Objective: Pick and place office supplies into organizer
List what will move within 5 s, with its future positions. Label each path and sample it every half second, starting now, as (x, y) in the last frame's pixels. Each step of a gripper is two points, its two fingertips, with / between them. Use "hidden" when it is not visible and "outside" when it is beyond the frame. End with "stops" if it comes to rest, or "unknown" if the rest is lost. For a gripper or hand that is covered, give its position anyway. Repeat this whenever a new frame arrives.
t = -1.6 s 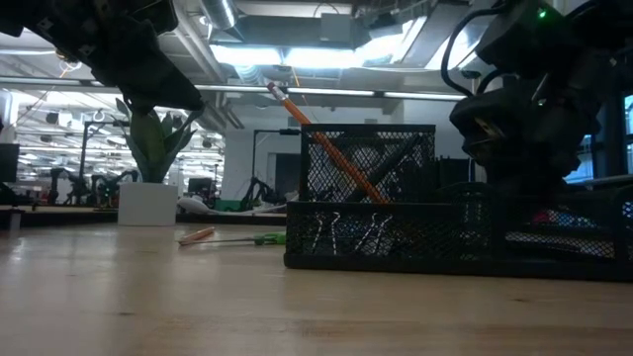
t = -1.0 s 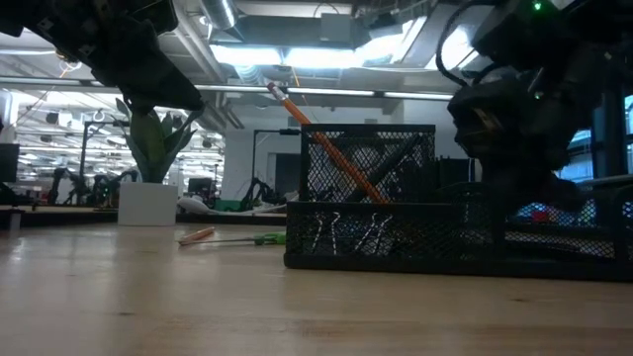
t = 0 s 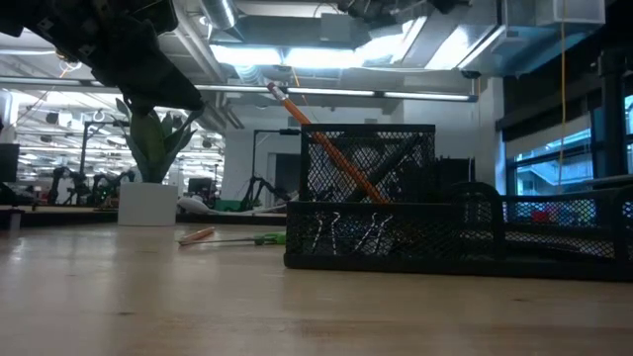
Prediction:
black binder clip: hidden hidden hidden (407, 215) (410, 238) (414, 243) stops
robot's left gripper: (202, 106)/(200, 99) (199, 112)/(197, 106) (197, 116)/(195, 109) (196, 116)/(194, 110) (196, 116)/(194, 110) (196, 116)/(194, 110) (195, 118)/(193, 112) (193, 122)/(190, 116) (194, 121)/(191, 117) (195, 121)/(193, 117) (200, 120)/(199, 117)
robot's right gripper: outside (398, 52)/(398, 52) (401, 149)/(401, 149) (405, 202)/(405, 201) (402, 205)/(401, 200) (410, 80)/(409, 92) outside (480, 13)/(478, 29) (477, 112)/(479, 122) (499, 123)/(503, 136) (515, 125)/(515, 126)

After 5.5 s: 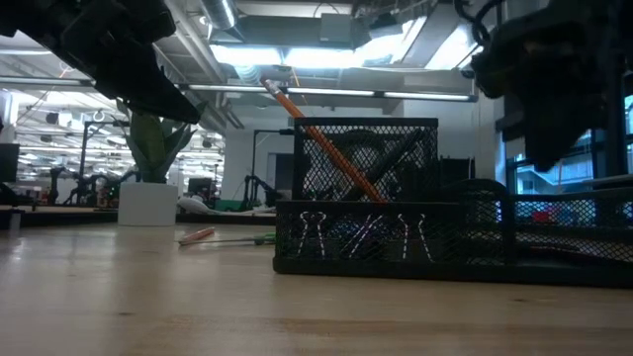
black mesh desk organizer: (444, 212) (444, 212) (444, 212) (440, 212) (438, 212) (438, 212) (438, 212) (438, 212) (438, 212) (438, 212) (434, 203)
red eraser: hidden hidden hidden hidden (550, 243) (562, 233) (561, 185) (436, 44) (400, 101) (396, 205) (380, 210)
robot's right gripper: (533, 161)/(540, 168) (534, 190)/(544, 197) (552, 232)/(568, 234) (547, 261)/(564, 262) (551, 265)/(567, 265) (557, 266)/(564, 266) (576, 189)/(577, 189) (427, 44)/(427, 47) (383, 89)/(382, 92) (383, 216)/(382, 216) (377, 210)/(376, 210)

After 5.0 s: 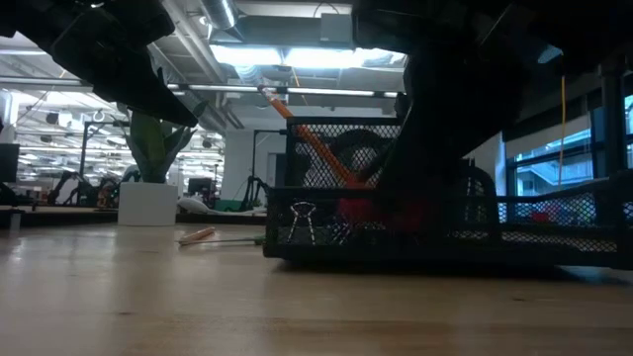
black mesh desk organizer: (434, 203) (432, 202) (432, 205) (432, 209) (425, 207) (419, 208) stops
red eraser: (380, 210) (377, 213) (378, 221) (382, 227) (377, 226) (374, 230) stops
robot's left gripper: (197, 124)/(195, 121) (197, 124)/(195, 122) (197, 124)/(195, 122) (197, 124)/(195, 122) (197, 124)/(195, 122) (197, 124)/(195, 122) (194, 128)/(192, 126) (185, 131)/(178, 129) (100, 138)/(73, 134) outside outside
robot's right gripper: (377, 210)/(376, 210) (374, 208)/(374, 209) (371, 208)/(370, 207) (372, 210)/(371, 208) (369, 206)/(370, 205) (363, 201)/(367, 200) (353, 142)/(361, 157) (432, 16)/(431, 44) (469, 48)/(469, 63) (463, 67)/(460, 81) (461, 69)/(457, 82)

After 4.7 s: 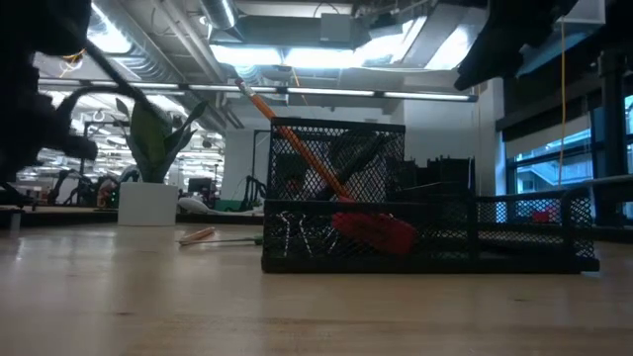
robot's left gripper: outside outside outside (17, 210)/(9, 208) outside outside outside outside outside outside outside
robot's right gripper: (460, 68)/(457, 82) (461, 69)/(457, 82) (453, 61)/(453, 78) (453, 58)/(453, 75) (473, 36)/(468, 59) outside outside outside outside outside outside

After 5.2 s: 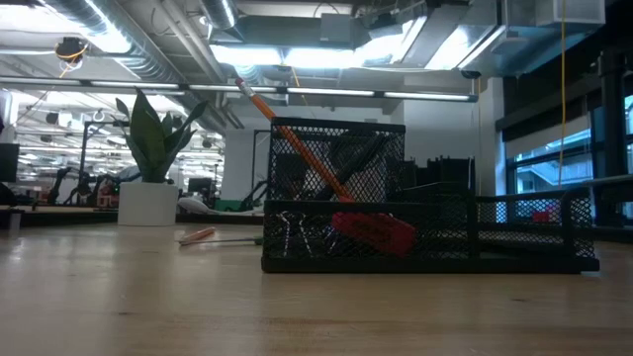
black pen: hidden hidden (388, 32) (380, 55) (371, 89) (367, 118) (354, 119) (342, 92) (338, 73) (347, 105) (353, 140)
robot's left gripper: outside outside outside outside outside (231, 0)/outside (234, 4)/outside (234, 4)/outside (236, 6)/outside stops
robot's right gripper: outside outside (448, 27)/(442, 27) (440, 65)/(432, 63) (437, 93)/(430, 92) (438, 121)/(430, 119) (427, 120)/(419, 117) (391, 85)/(384, 80) (385, 56)/(379, 50) (386, 70)/(378, 64) (390, 104)/(380, 99)

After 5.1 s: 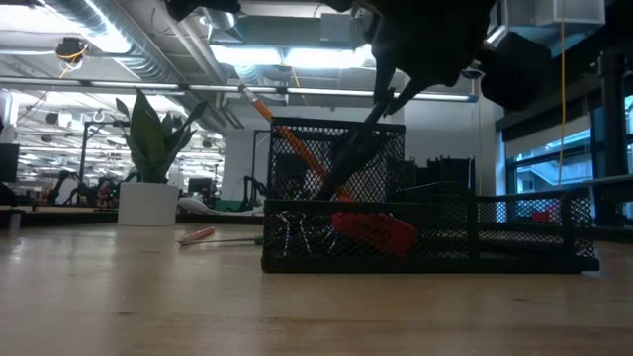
black pen: (354, 147) (368, 165) (354, 170) stops
robot's left gripper: (239, 9)/outside (239, 9)/outside (238, 10)/outside (234, 8)/outside (218, 26)/(219, 2) (205, 41)/(208, 20) (204, 43)/(206, 22) stops
robot's right gripper: (391, 107)/(380, 100) (395, 112)/(380, 103) (369, 58)/(356, 48) outside outside/(434, 1) (433, 120)/(427, 125) (435, 185)/(434, 192) (431, 231)/(436, 230) (435, 252)/(442, 247) (440, 255)/(446, 252) (445, 255)/(448, 254)

